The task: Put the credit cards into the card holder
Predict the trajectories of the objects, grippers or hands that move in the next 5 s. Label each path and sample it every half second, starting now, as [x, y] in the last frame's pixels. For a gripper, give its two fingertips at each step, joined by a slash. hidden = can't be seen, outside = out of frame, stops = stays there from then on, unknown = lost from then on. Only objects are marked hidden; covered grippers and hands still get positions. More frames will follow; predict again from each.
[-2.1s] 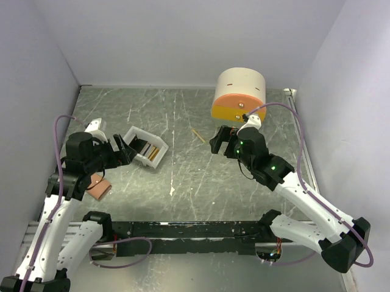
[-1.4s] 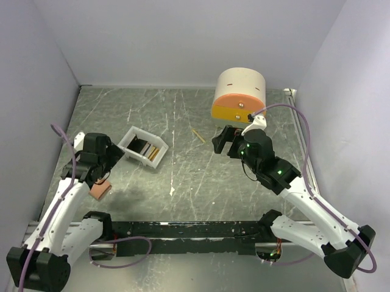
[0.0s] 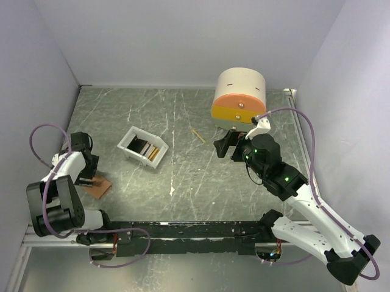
brown leather card holder: [97, 186] [127, 189] [144, 198] [143, 198] [143, 198] [144, 198] [144, 197] [159, 190] [174, 176] [175, 172] [174, 173]
robot's left gripper: [93, 185]/[96, 168] [122, 185]/[128, 168] [141, 193]/[150, 176] [131, 168]/[145, 154] [87, 150]/[105, 137] [69, 156]/[86, 142] [75, 156]/[93, 144] [110, 159]/[128, 151] [150, 170]/[163, 167] [163, 170]/[171, 167] [165, 168]/[166, 168]
robot's right gripper: [215, 142]/[236, 143] [217, 142]/[239, 145] [214, 147]/[233, 150] [192, 170]/[204, 171] [151, 187]/[160, 185] [140, 198]/[148, 195] [146, 194]/[147, 193] [168, 189]/[169, 189] [183, 171]/[184, 171] stops

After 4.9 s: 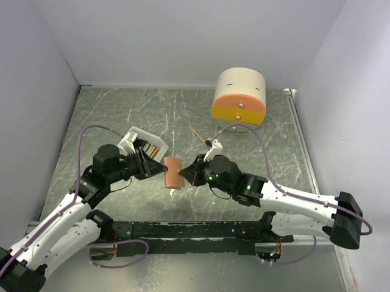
brown leather card holder: [174, 173] [174, 173] [173, 175] [172, 178] [181, 187] [186, 192] [195, 194] stops
robot's left gripper: [165, 168]/[167, 168] [163, 169]/[166, 168] [167, 172]/[167, 172] [161, 175]/[168, 173] [156, 182]/[168, 178] [159, 184]/[168, 181] [168, 187]/[176, 185] [174, 190]/[183, 188] [181, 190]/[190, 188] [181, 189]/[192, 186] [184, 190]/[195, 187]
robot's right gripper: [180, 172]/[181, 171] [180, 171]/[181, 171] [179, 172]/[180, 172] [186, 172]/[187, 172] [188, 180]/[189, 180] [203, 180]/[203, 180] [219, 191]/[220, 191] stops

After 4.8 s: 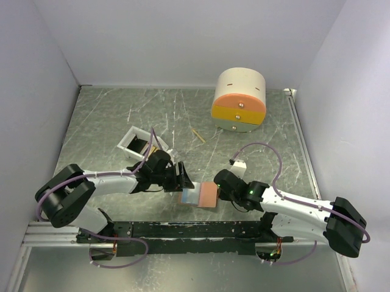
robot's left gripper: [183, 190]/[194, 187] [185, 186]/[193, 184] [188, 190]/[193, 188] [165, 182]/[173, 179] [152, 178]/[160, 175] [163, 185]/[170, 183] [165, 183]/[173, 181] [153, 174]/[161, 171] [152, 176]/[160, 173] [165, 183]/[169, 182] [180, 184]/[181, 183]
robot's right gripper: [219, 191]/[220, 191] [219, 190]/[224, 191] [197, 183]/[206, 184] [183, 190]/[200, 190] [187, 190]/[197, 190] [192, 191]/[198, 192] [186, 186]/[199, 187] [182, 191]/[197, 189] [187, 191]/[196, 190] [191, 191]/[197, 190] [192, 191]/[198, 191]

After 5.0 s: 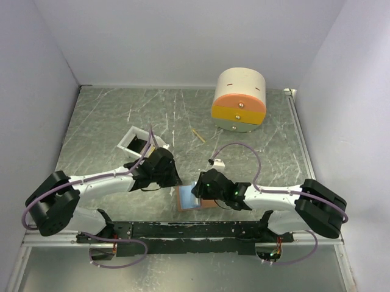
robot's left gripper: [181, 183]/[182, 183] [187, 185]/[188, 185] [199, 185]/[200, 185] [202, 189]/[203, 189] [194, 181]/[196, 180] [176, 190]/[180, 189] [175, 192]/[178, 192] [174, 174]/[186, 173] [153, 143]/[169, 144] [136, 138]/[154, 144] [138, 139]/[155, 147]
robot's right gripper: [192, 190]/[198, 191] [193, 190]/[198, 190] [194, 187]/[207, 188] [196, 186]/[205, 186] [197, 193]/[207, 192] [196, 194]/[207, 193] [200, 193]/[210, 193] [200, 188]/[210, 188] [199, 183]/[209, 183] [199, 181]/[209, 181] [182, 176]/[202, 177]

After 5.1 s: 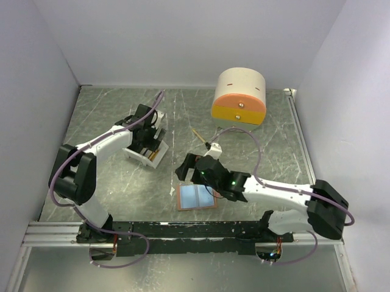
robot's left gripper: [138, 140]/[155, 148] [140, 143]/[156, 151] [140, 145]/[156, 153] [140, 144]/[156, 152] [142, 143]/[157, 152] [140, 141]/[155, 151] [135, 139]/[149, 149] [130, 138]/[144, 147] [125, 138]/[140, 146] [123, 137]/[139, 144] [119, 137]/[133, 143]
robot's right gripper: [176, 170]/[196, 173] [160, 153]/[172, 158] [157, 158]/[167, 163] [152, 160]/[161, 164] [148, 160]/[156, 164] [153, 161]/[159, 164] [156, 160]/[161, 163] stops

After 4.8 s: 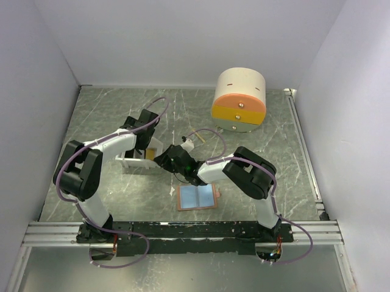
robot's left gripper: [121, 137]/[136, 143] [116, 139]/[131, 144] [128, 140]/[139, 144] [132, 138]/[145, 144] [129, 136]/[142, 141] [131, 133]/[144, 140] [134, 132]/[146, 139] [137, 134]/[147, 140] [136, 136]/[144, 141] [137, 137]/[142, 141] [138, 136]/[141, 139]
robot's right gripper: [157, 160]/[161, 163] [157, 160]/[161, 163] [162, 161]/[166, 164] [159, 161]/[170, 164] [162, 157]/[169, 159] stops

